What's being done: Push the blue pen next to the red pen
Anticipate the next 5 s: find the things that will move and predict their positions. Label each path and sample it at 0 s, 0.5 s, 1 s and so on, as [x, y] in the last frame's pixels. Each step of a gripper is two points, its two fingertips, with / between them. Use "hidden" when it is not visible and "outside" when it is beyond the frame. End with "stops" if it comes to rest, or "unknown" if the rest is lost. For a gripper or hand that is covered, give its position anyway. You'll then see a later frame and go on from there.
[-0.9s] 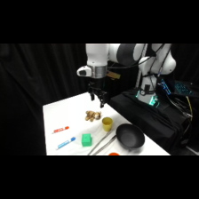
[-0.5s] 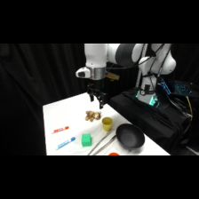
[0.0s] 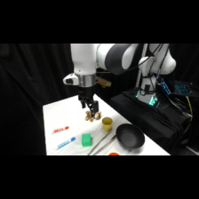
gripper: [84, 107]/[93, 115] [74, 120]/[83, 131] [68, 133]/[77, 145] [69, 142]/[77, 154] [70, 146]/[77, 157] [66, 141]/[72, 151] [63, 132]/[67, 141] [62, 133]/[67, 142] [64, 136]/[71, 145] [69, 144]/[78, 154] [73, 147]/[81, 157]

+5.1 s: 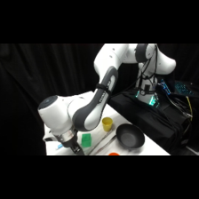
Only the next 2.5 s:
blue pen: [66, 143] [66, 143] [64, 139] [61, 133] [59, 129] [59, 129]
red pen: hidden hidden [61, 130] [61, 129] [60, 126] [60, 126]
gripper: [73, 147]/[81, 157] [69, 145]/[76, 155] [65, 140]/[70, 149] [62, 134]/[65, 143] [58, 128]/[61, 135] [57, 122]/[60, 130]

